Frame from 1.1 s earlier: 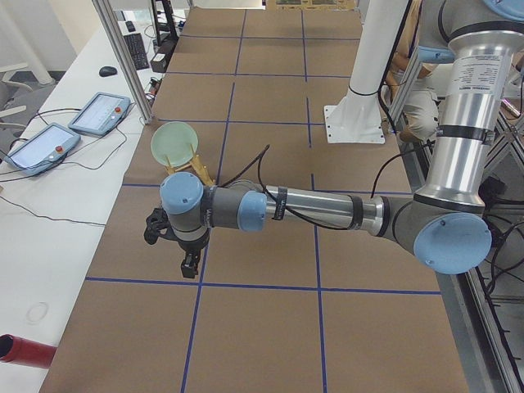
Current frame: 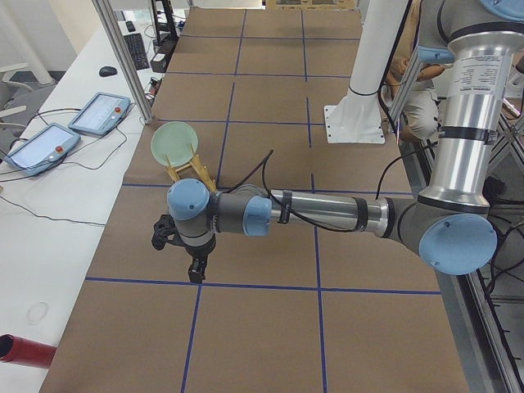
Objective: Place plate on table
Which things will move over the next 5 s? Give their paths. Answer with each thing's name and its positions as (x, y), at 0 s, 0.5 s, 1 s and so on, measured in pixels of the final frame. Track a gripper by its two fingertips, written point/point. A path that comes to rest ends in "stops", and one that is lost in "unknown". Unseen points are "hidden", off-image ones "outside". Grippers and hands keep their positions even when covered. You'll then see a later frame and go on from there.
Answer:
pale green plate: (174, 144) (174, 144) (174, 144) (174, 144) (173, 144) (172, 144) (171, 144) (172, 128) (174, 106) (210, 116) (238, 128)
black robot gripper: (196, 282)/(198, 278) (184, 234)/(188, 229) (172, 185)/(177, 180) (169, 154)/(174, 149) (171, 145)/(175, 140) (172, 143)/(176, 138) (173, 141)/(176, 137) (176, 121)/(179, 118) (181, 94)/(183, 92) (208, 101)/(210, 98) (230, 114)/(232, 112)

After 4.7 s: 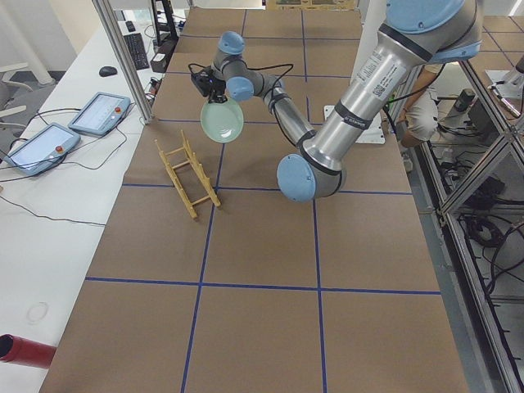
pale green plate: (222, 120) (247, 133) (264, 143) (269, 147) stops
black robot gripper: (217, 103)/(219, 101) (237, 120)/(239, 118) (246, 129)/(249, 125) (237, 122)/(240, 116) (216, 141)/(219, 134) (181, 194)/(184, 188) (176, 238)/(179, 232) (200, 271)/(203, 266) (213, 287)/(216, 282) (218, 292)/(221, 286) (222, 289)/(224, 283)

